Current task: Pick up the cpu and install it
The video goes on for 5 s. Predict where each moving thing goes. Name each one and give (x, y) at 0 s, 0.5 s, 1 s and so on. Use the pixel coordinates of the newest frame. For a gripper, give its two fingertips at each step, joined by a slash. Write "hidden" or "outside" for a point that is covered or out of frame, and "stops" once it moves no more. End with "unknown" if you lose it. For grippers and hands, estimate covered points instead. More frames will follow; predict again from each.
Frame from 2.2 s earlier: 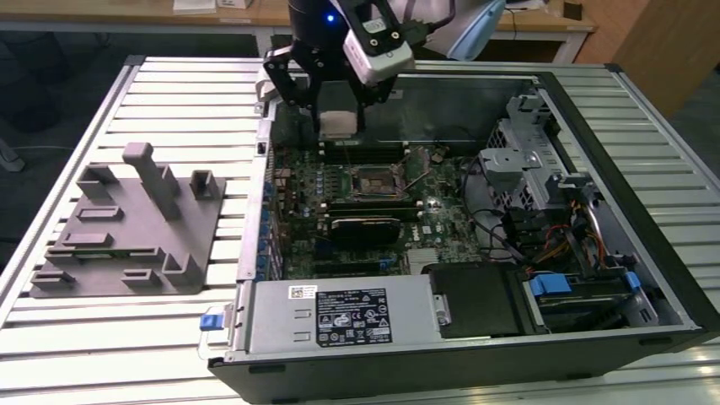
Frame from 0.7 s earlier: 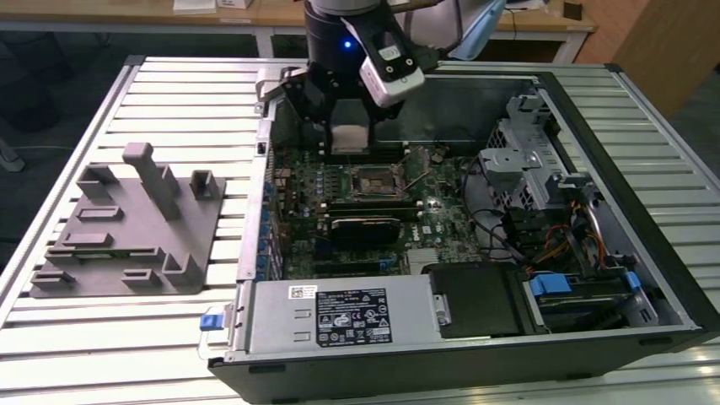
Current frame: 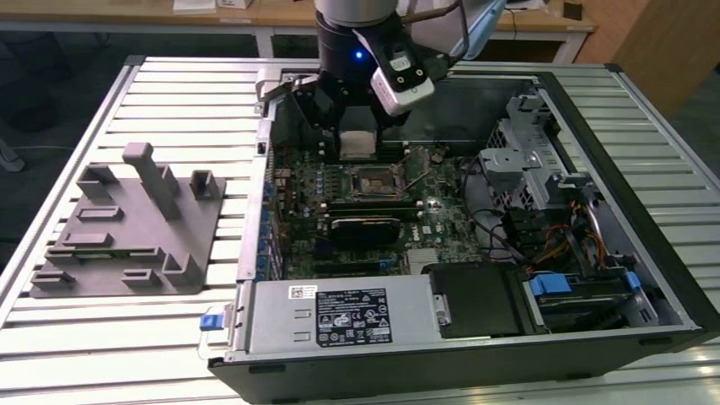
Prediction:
silver square CPU: (358, 145) (363, 148) (369, 150) (374, 150) (375, 150) (377, 151) stops
gripper: (375, 147)/(341, 148) (381, 150)/(347, 152) (386, 152)/(352, 153) (389, 151)/(356, 152) (391, 151)/(359, 152) (392, 153)/(361, 154) (394, 153)/(363, 154) stops

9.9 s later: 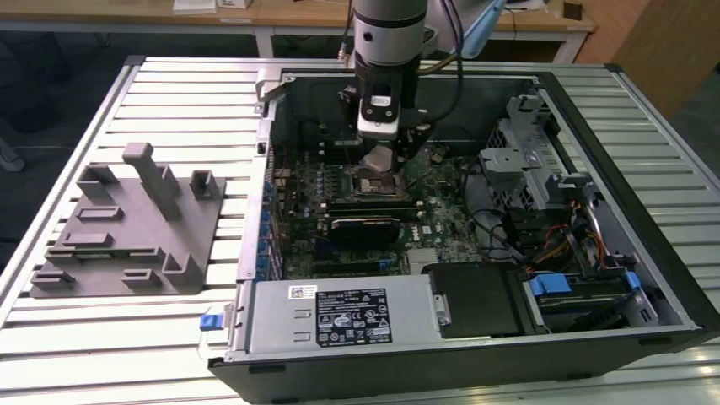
gripper: (394, 168)/(370, 155) (393, 170)/(371, 155) (392, 171)/(372, 155) (391, 172)/(373, 155) (390, 173)/(374, 155) (388, 174)/(375, 155) (387, 175)/(376, 156) stops

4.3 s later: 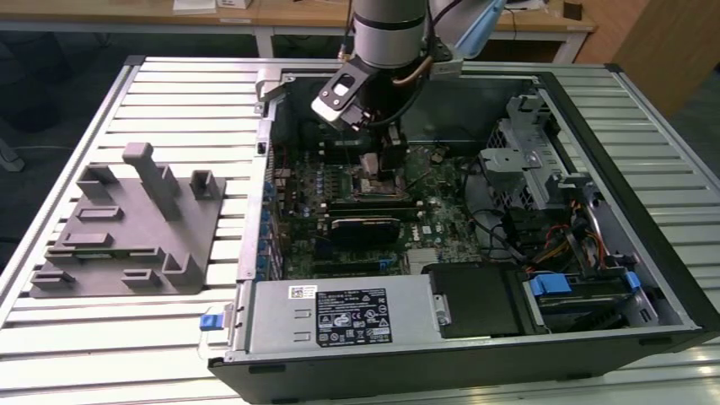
silver square CPU: (376, 164) (376, 165) (377, 166) (377, 168) (377, 170) (377, 173) (377, 174) (377, 176) stops
gripper: (383, 178)/(377, 157) (384, 179)/(378, 158) (384, 180)/(379, 159) (384, 180)/(379, 160) (383, 183)/(379, 163) (383, 186)/(378, 165) (382, 187)/(378, 167) (382, 189)/(378, 169) stops

